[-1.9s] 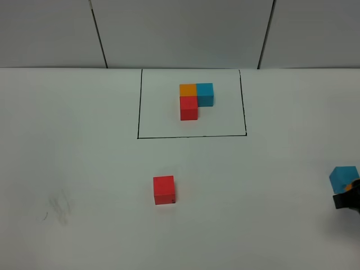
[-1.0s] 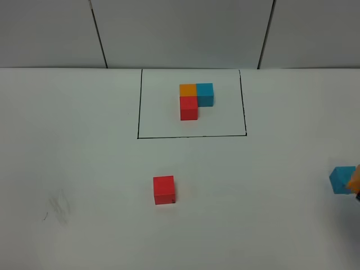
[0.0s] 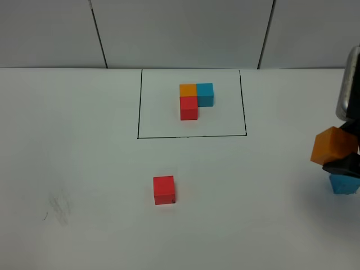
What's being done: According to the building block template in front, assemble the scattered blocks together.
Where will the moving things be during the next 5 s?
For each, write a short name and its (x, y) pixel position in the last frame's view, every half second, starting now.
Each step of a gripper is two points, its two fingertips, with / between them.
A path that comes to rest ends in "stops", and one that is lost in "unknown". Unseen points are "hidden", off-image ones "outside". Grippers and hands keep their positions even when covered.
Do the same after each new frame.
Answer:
orange cube: (332, 147) (283, 107) (226, 107) (191, 130) (172, 147) (164, 152) (167, 155) (169, 158) (165, 159) (161, 160) (162, 158)
black robot gripper: (324, 167)/(340, 129) (277, 125)/(290, 90) (224, 123)/(231, 93) (192, 145)/(196, 118) (173, 162)/(176, 136) (165, 167)/(168, 141) (167, 170)/(171, 145) (168, 172)/(172, 147) (164, 173)/(167, 149) (162, 174)/(163, 149) (166, 170)/(160, 148)

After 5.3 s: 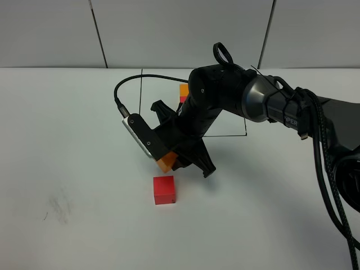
orange cube: (166, 158) (172, 157) hidden hidden hidden hidden hidden hidden hidden (168, 168) (168, 170)
black robot gripper: (174, 168)/(160, 149) (184, 162)/(164, 152) (199, 158)/(178, 155) (197, 154)/(175, 152) (180, 151)/(158, 147) (167, 156)/(146, 151) (166, 163)/(145, 158) (170, 166)/(149, 162) (174, 168)/(152, 164) (178, 170)/(156, 167) (179, 173)/(157, 170)

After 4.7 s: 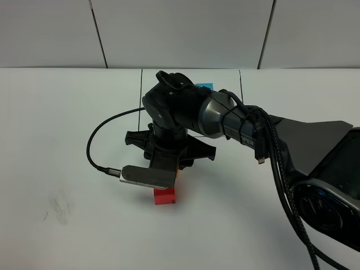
orange cube: (168, 168) (168, 172) (168, 175) (168, 178) (167, 179) (165, 179) (162, 177) stops
red cube: (164, 190) (164, 192) (164, 194) (164, 196) (162, 197) (160, 199) (156, 195) stops
black robot gripper: (179, 170)/(157, 168) (179, 174)/(157, 171) (179, 177)/(157, 174) (179, 181)/(157, 177) (178, 183)/(156, 177) (177, 184)/(155, 178) (174, 184)/(153, 174) (177, 186)/(144, 169) (185, 164)/(145, 139) (196, 137)/(161, 108) (211, 121)/(205, 97)

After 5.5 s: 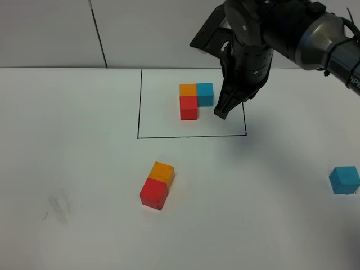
blue cube: (345, 180) (345, 180) (345, 180) (345, 180) (345, 180) (345, 180) (345, 180) (345, 180) (347, 178) (347, 170) (345, 141)
black robot gripper: (226, 105)/(247, 86) (283, 104)/(309, 88) (341, 126)/(356, 113) (339, 170)/(359, 159) (333, 177)/(359, 170) (332, 181)/(359, 173) (330, 186)/(359, 177) (327, 191)/(359, 179) (336, 184)/(357, 176) (338, 177)/(358, 168) (338, 151)/(355, 135)

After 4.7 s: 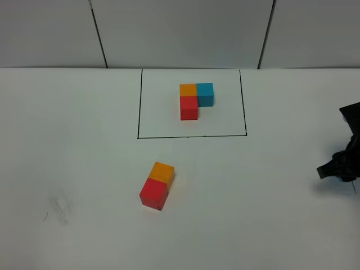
blue cube: (348, 168) (344, 126) (296, 147) (258, 161) (230, 164) (203, 167) (191, 168) (184, 168) (183, 169) (181, 172) (180, 175)
black robot gripper: (338, 175)/(358, 165) (339, 138)/(353, 118) (291, 161)/(304, 138) (252, 176)/(263, 151) (225, 178)/(235, 154) (198, 180)/(208, 157) (185, 180)/(195, 158) (177, 179)/(190, 157) (176, 180)/(188, 159) (175, 183)/(187, 162) (174, 186)/(185, 165)

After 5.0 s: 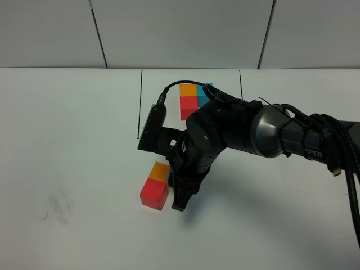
black robot gripper: (174, 186)/(185, 165) (172, 185)/(182, 163) (169, 183)/(181, 161) (170, 186)/(181, 165) (170, 187)/(182, 165) (170, 187)/(182, 165) (171, 188)/(182, 167) (172, 189)/(182, 168) (172, 191)/(182, 167) (175, 192)/(186, 163) (178, 192)/(190, 159)

